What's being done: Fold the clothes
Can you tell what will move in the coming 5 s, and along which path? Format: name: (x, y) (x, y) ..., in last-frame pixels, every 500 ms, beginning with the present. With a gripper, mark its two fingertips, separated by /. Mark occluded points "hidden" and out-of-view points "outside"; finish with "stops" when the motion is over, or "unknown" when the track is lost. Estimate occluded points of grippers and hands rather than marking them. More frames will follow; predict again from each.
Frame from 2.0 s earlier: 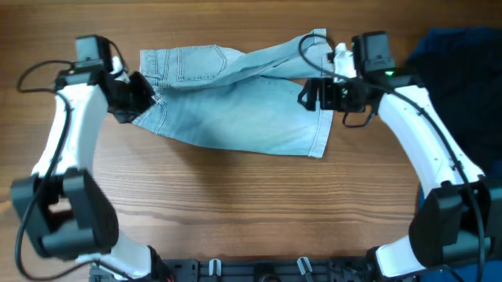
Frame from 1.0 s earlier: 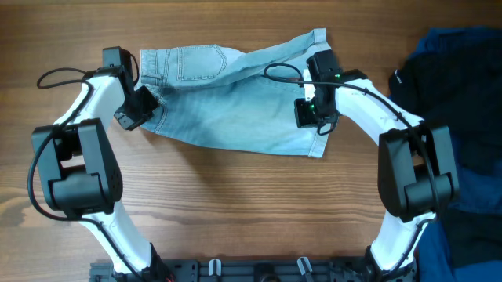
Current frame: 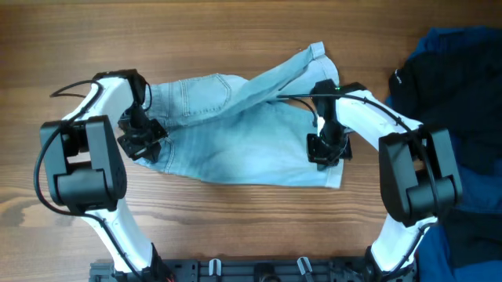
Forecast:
robot's left gripper: (154, 161)/(154, 161) (150, 163)/(150, 163) (138, 141)/(165, 128) (158, 138)/(178, 121) (174, 123)/(175, 123) (182, 91)/(182, 91) (194, 45)/(199, 40) (164, 26)/(169, 20) (160, 64)/(168, 59) (164, 78)/(173, 74) (166, 82)/(173, 78)
robot's right gripper: (320, 169)/(320, 169) (330, 180)/(330, 180) (323, 147)/(332, 148) (317, 142)/(335, 143) (317, 141)/(335, 143) (317, 140)/(334, 142) (318, 141)/(334, 142) (314, 131)/(332, 133) (335, 95)/(335, 95) (348, 95)/(348, 95) (345, 112)/(345, 112)

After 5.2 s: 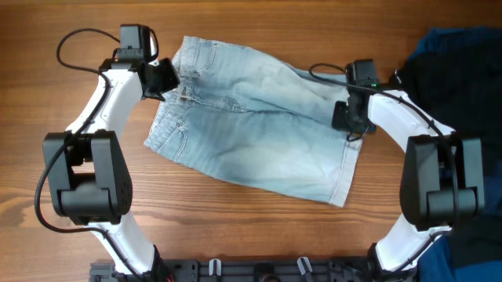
light blue denim shorts: (253, 121) (254, 122) (254, 125) (253, 129) (247, 132) (242, 134) (242, 134) (244, 132) (252, 128) (264, 125) (264, 125)
robot's left gripper: (165, 83)/(173, 80) (166, 88)/(180, 85) (184, 93)/(184, 93) (181, 105)/(181, 105) (168, 118)/(168, 118) (152, 119)/(156, 116) (159, 109)/(169, 103) (167, 96)/(176, 92) (163, 93)/(172, 89) (186, 49)/(186, 49) (198, 57)/(198, 57)
robot's right gripper: (346, 126)/(346, 126) (344, 114)/(356, 116) (345, 118)/(356, 121) (345, 118)/(356, 120) (346, 116)/(355, 118) (348, 92)/(348, 92) (319, 89)/(319, 89) (320, 76)/(320, 76) (351, 60)/(352, 60) (371, 64)/(371, 64) (357, 100)/(358, 100)

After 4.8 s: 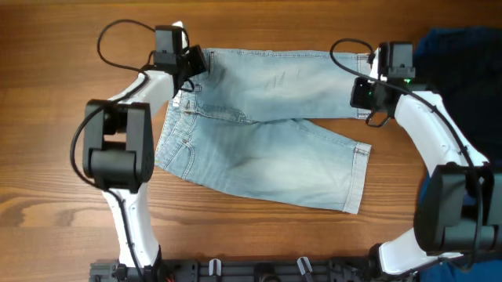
light blue denim shorts: (264, 125) (264, 125) (264, 127) (264, 127) (265, 126) (269, 120) (271, 116) stops
robot's left gripper: (199, 57)/(199, 57) (193, 55)/(193, 55) (184, 44)/(184, 44) (172, 67)/(174, 67) (166, 77)/(167, 76) (149, 98)/(149, 98) (143, 126)/(155, 118) (174, 138)/(185, 132) (169, 137)/(182, 131) (169, 136)/(182, 130) (166, 137)/(185, 128)
robot's right gripper: (361, 95)/(362, 95) (353, 115)/(353, 115) (355, 121)/(355, 121) (356, 139)/(356, 139) (354, 148)/(354, 149) (356, 126)/(360, 127) (373, 125)/(390, 132) (358, 166)/(375, 177) (372, 173)/(383, 183) (365, 175)/(376, 185) (359, 173)/(371, 183)

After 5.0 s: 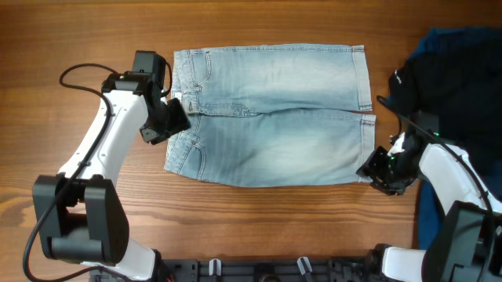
light blue denim shorts: (271, 116) (271, 116) (271, 116) (271, 116) (271, 116) (271, 116) (267, 115) (263, 110) (261, 103) (259, 92) (255, 84)
robot's left gripper: (166, 137)/(185, 128) (162, 139)/(189, 126) (156, 142)/(183, 127) (162, 177)/(181, 162) (163, 174)/(181, 158) (175, 163)/(176, 163) (171, 165)/(171, 165) (173, 170)/(173, 170) (165, 150)/(165, 149) (157, 118)/(157, 118) (150, 103)/(150, 103)
robot's right gripper: (359, 173)/(371, 183) (357, 179)/(368, 189) (362, 182)/(363, 183) (361, 181)/(362, 182) (361, 181)/(362, 182) (360, 181)/(361, 181) (368, 163)/(369, 164) (381, 138)/(382, 139) (383, 113)/(384, 114) (369, 95)/(370, 95) (366, 68)/(367, 69)

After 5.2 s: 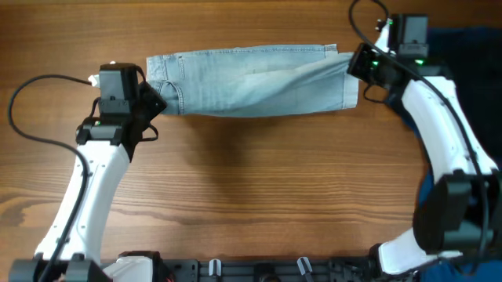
light blue denim shorts: (253, 81) (250, 80) (248, 79) (246, 78) (246, 78) (246, 78) (246, 78) (251, 86) (258, 91) stops
robot's left gripper: (147, 99)/(147, 99) (150, 87)/(150, 87) (138, 89)/(148, 79) (143, 50)/(144, 49) (167, 86)/(167, 86) (163, 60)/(163, 60) (165, 72)/(165, 72) (166, 76)/(166, 76) (177, 64)/(177, 64) (182, 79)/(182, 79) (181, 78)/(181, 78)
robot's right gripper: (351, 62)/(352, 62) (343, 59)/(345, 60) (333, 60)/(338, 63) (322, 48)/(332, 50) (322, 100)/(322, 100) (334, 97)/(334, 97) (331, 81)/(331, 81) (337, 121)/(337, 121) (338, 64)/(339, 64) (341, 79)/(342, 79) (295, 23)/(295, 23)

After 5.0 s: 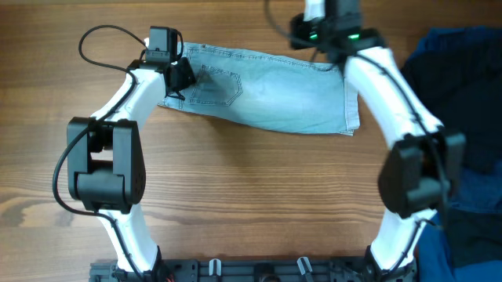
robot's left gripper: (181, 78)/(181, 78) (181, 78)/(181, 78) (139, 67)/(168, 56) (148, 93)/(174, 82) (158, 107)/(172, 101) (150, 120)/(180, 107) (155, 115)/(184, 101) (159, 115)/(182, 104) (169, 110)/(170, 110) (168, 103)/(169, 103) (163, 90)/(164, 89)
robot's right gripper: (287, 27)/(287, 27) (280, 61)/(280, 61) (268, 47)/(269, 47) (243, 93)/(244, 93) (254, 129)/(255, 129) (249, 117)/(252, 117) (245, 108)/(250, 109) (247, 119)/(250, 120) (249, 121)/(249, 121) (262, 87)/(263, 87) (247, 123)/(247, 123)

